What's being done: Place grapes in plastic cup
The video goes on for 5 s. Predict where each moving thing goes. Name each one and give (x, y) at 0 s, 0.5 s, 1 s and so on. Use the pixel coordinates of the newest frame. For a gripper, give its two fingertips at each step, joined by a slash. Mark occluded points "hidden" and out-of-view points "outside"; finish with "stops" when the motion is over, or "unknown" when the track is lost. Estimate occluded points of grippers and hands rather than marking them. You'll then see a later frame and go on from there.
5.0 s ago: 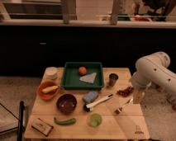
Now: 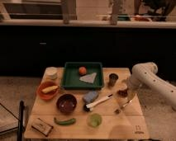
robot's right gripper: (128, 99)/(123, 83) (128, 99)/(122, 84) (129, 100)/(123, 85) (129, 101)/(123, 85) (129, 101)/(124, 86) (129, 100)/(125, 87) (129, 99)/(126, 89) (127, 96)/(126, 93) (128, 92)/(127, 90) (128, 90)/(127, 88) (127, 89)/(126, 86)

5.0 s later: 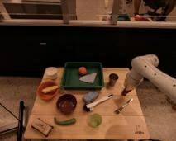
dark red grapes: (127, 90) (124, 90) (121, 90) (119, 90) (116, 90) (113, 90) (110, 91) (108, 91) (105, 91) (102, 91) (101, 92)
robot's right gripper: (127, 89)/(126, 86) (126, 87)/(124, 84) (124, 86)/(122, 83) (120, 84)/(118, 81) (116, 83)/(115, 81) (112, 84)/(111, 81) (108, 86)/(106, 83) (106, 87)/(104, 84) (104, 89)/(102, 86) (101, 90)/(99, 87) (99, 90)/(97, 87)

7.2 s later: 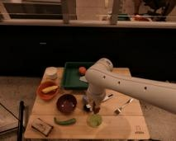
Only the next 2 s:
dark red grapes: (95, 108) (95, 111) (95, 113) (95, 115) (95, 116)
robot's right gripper: (96, 106)/(92, 104) (95, 109)/(91, 108) (95, 112)/(91, 111) (95, 114)/(91, 113) (95, 116)/(91, 115)

